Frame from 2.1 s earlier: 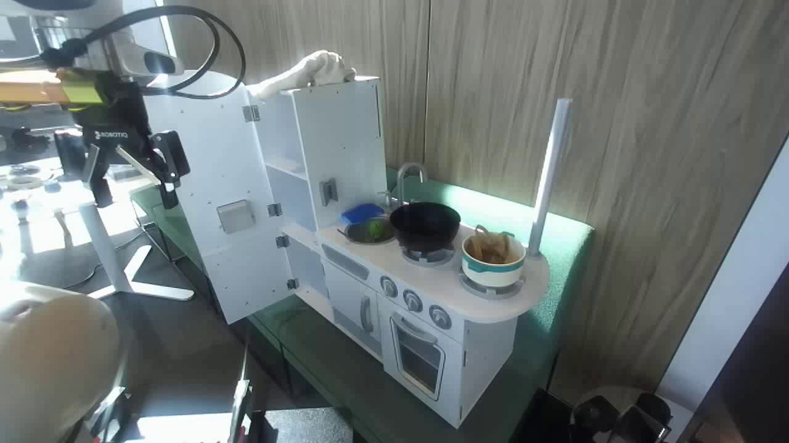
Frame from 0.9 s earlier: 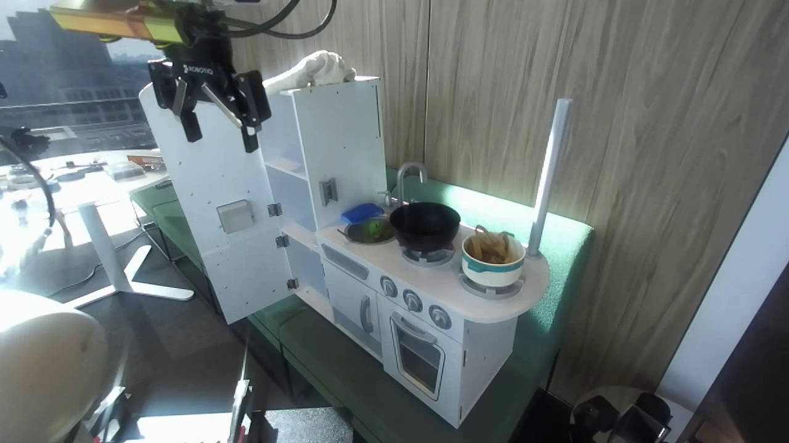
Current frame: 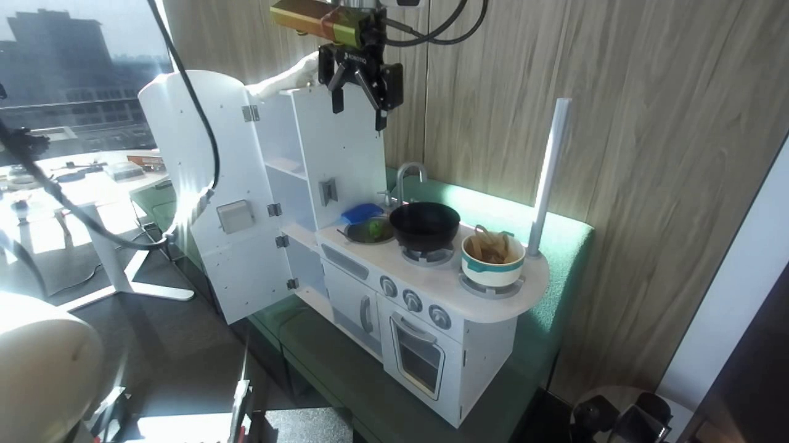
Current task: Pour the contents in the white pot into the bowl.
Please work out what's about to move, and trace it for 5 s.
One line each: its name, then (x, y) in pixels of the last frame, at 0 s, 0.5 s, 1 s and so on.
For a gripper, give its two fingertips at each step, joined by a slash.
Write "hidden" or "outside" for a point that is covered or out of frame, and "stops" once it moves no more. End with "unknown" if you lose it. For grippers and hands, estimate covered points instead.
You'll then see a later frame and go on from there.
gripper: (382, 129)/(342, 114) (378, 131)/(340, 117) (379, 131)/(341, 117) (440, 159)/(403, 139) (494, 210)/(463, 177) (529, 245)/(499, 212) (531, 264)/(502, 231) (522, 271)/(494, 239) (528, 290)/(499, 259) (514, 296)/(500, 281) (501, 282)/(499, 280)

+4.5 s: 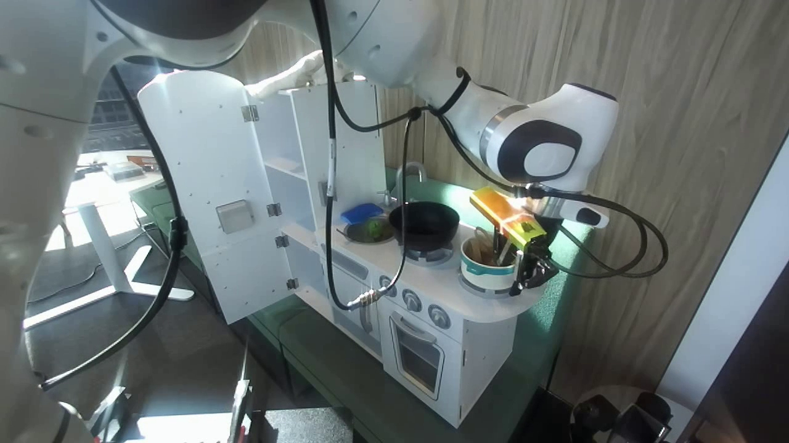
white pot with teal band: (492, 262) (489, 250) (487, 239) (482, 219) (476, 199) (468, 185) (447, 192) (436, 187) (430, 173) (430, 161) (421, 159)
tan toy food piece: (489, 250) (486, 239) (482, 229) (473, 212) (464, 195) (452, 185) (428, 197) (405, 227) stops
gripper: (515, 296)/(500, 281) (501, 282)/(499, 281) (510, 262)/(508, 261) (518, 228)/(516, 227) (505, 185)/(503, 185) (489, 177)/(487, 178) (466, 182)/(465, 183) (451, 177)/(450, 177) (443, 161)/(442, 162) (443, 144)/(442, 145) (443, 149)/(442, 150)

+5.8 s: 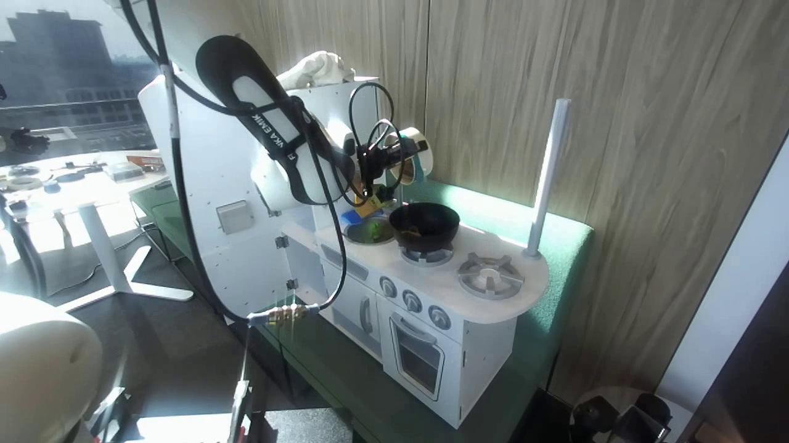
white pot with teal band: (408, 156) (401, 147) (444, 145) (456, 159) (463, 176) (466, 168) (470, 206) (466, 207) (459, 190) (454, 176) (480, 200)
gripper: (426, 146)/(425, 147) (410, 133)/(409, 134) (462, 135)/(461, 136) (466, 137)/(465, 138) (480, 172)/(479, 173) (487, 169)/(486, 169) (507, 211)/(505, 210) (453, 281)/(452, 279) (423, 267)/(422, 265) (470, 202)/(469, 200) (496, 224)/(495, 223)

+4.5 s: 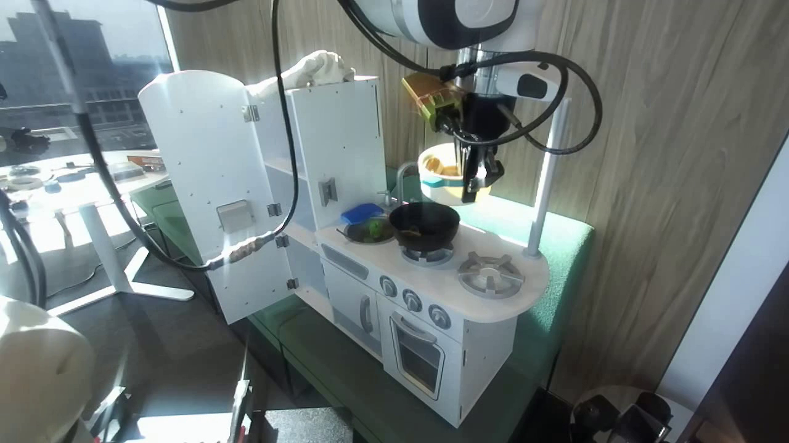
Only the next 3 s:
white pot with teal band: (452, 175) (478, 198) (500, 221) (498, 236) (493, 252) (491, 258) (491, 258)
gripper: (468, 203)/(466, 202) (495, 221)/(493, 220) (513, 248)/(512, 246) (511, 263)/(509, 261) (504, 276)/(503, 275) (511, 280)/(500, 268) (517, 243)/(491, 221)

